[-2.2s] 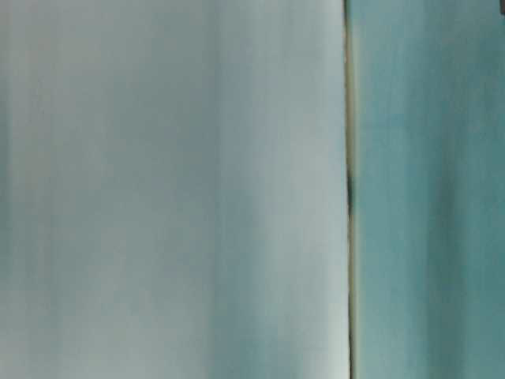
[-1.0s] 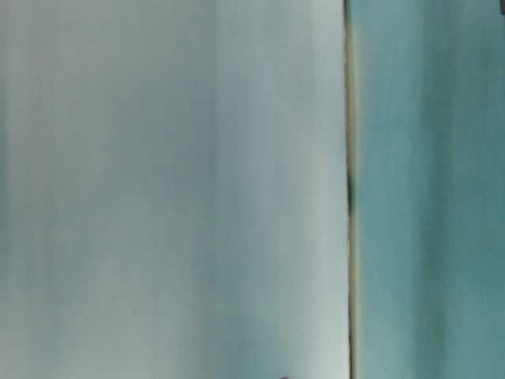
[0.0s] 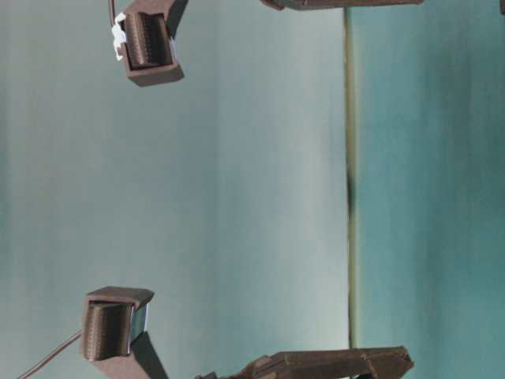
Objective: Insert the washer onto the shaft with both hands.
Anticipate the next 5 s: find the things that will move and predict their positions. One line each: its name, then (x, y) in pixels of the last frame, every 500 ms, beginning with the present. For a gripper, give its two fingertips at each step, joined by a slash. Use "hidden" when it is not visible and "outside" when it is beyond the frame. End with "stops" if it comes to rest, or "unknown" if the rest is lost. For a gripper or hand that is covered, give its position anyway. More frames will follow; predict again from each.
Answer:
left gripper: (410, 359)/(404, 354) (446, 351)/(422, 337) (486, 350)/(441, 326) (503, 341)/(466, 318) (503, 333)/(480, 313) (503, 331)/(502, 312) (503, 330)/(503, 311) (503, 330)/(503, 311) (503, 330)/(503, 311) (503, 329)/(503, 311) (503, 318)/(503, 309)
right gripper: (426, 0)/(420, 0) (428, 0)/(407, 7) (464, 0)/(422, 8) (496, 0)/(455, 6) (503, 0)/(476, 10) (503, 0)/(483, 10) (503, 0)/(492, 6) (503, 0)/(502, 6) (503, 0)/(498, 10) stops

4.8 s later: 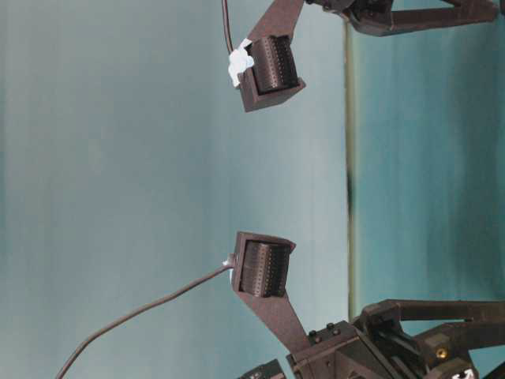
threaded metal shaft: hidden hidden hidden hidden hidden (448, 73) (434, 76) (446, 69) (457, 102) (448, 119) (439, 136)
silver ring washer: hidden hidden hidden hidden hidden (421, 283) (400, 277) (390, 259) (383, 233) (387, 226) (391, 219)
left gripper: (503, 326)/(503, 311) (503, 311)/(503, 308) (503, 311)/(503, 308) (493, 304)/(490, 301) (462, 287)/(453, 283) (432, 270)/(417, 265) (406, 258)/(390, 255) (396, 239)/(380, 238) (388, 210)/(374, 211) (392, 203)/(378, 204) (395, 196)/(382, 197)
right gripper: (503, 0)/(496, 12) (503, 2)/(503, 10) (503, 3)/(503, 9) (500, 11)/(497, 16) (486, 29)/(478, 33) (473, 47)/(459, 49) (458, 57)/(442, 59) (474, 48)/(456, 51) (486, 83)/(468, 83) (478, 102)/(460, 102) (470, 121)/(452, 120)

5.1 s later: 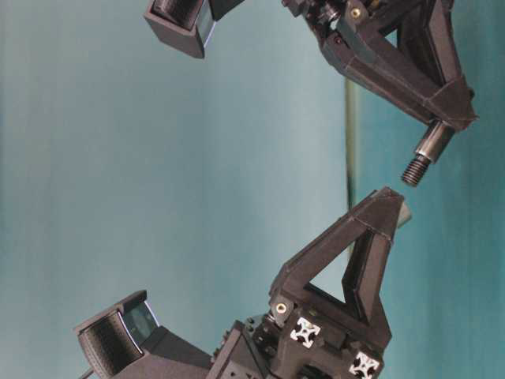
threaded metal shaft: (437, 139) (427, 147) (425, 154) (424, 153) (430, 157) (446, 171) (444, 173) (419, 178) (382, 157) (333, 152) (314, 152)
silver ring washer: (392, 218) (397, 211) (405, 198) (407, 182) (418, 179) (447, 184) (445, 186) (419, 189) (380, 166) (332, 156) (312, 155)
left gripper: (396, 194)/(383, 196) (401, 186)/(387, 190) (408, 174)/(394, 178) (407, 161)/(396, 165) (422, 158)/(409, 161) (448, 163)/(434, 165) (430, 158)/(417, 159) (345, 140)/(343, 140) (340, 157)/(337, 158) (351, 190)/(347, 190) (380, 212)/(370, 211)
right gripper: (469, 125)/(451, 123) (457, 135)/(440, 133) (453, 141)/(436, 138) (452, 143)/(435, 139) (454, 146)/(437, 143) (459, 156)/(440, 155) (458, 159)/(439, 158) (432, 165)/(416, 164) (394, 144)/(383, 144) (346, 138)/(336, 137) (327, 141)/(316, 138)

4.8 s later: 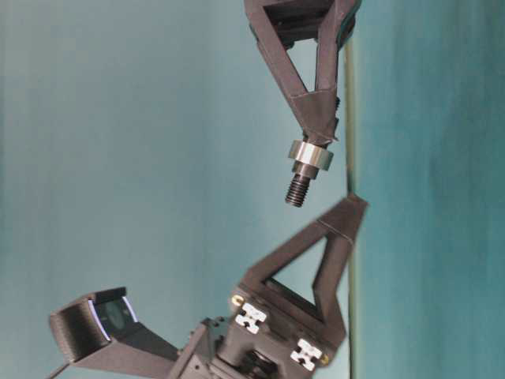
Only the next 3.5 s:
threaded metal shaft: (312, 152) (316, 151) (326, 150) (338, 147) (371, 140) (369, 143) stops
silver ring washer: (311, 156) (315, 154) (325, 152) (338, 150) (372, 141) (369, 144) stops
left gripper: (360, 200)/(356, 199) (409, 230)/(391, 229) (421, 239)/(401, 237) (428, 244)/(407, 242) stops
right gripper: (325, 141)/(315, 139) (329, 140)/(319, 137) (338, 138)/(328, 136) (352, 136)/(340, 133) (386, 125)/(372, 124) (384, 128)/(369, 127) stops

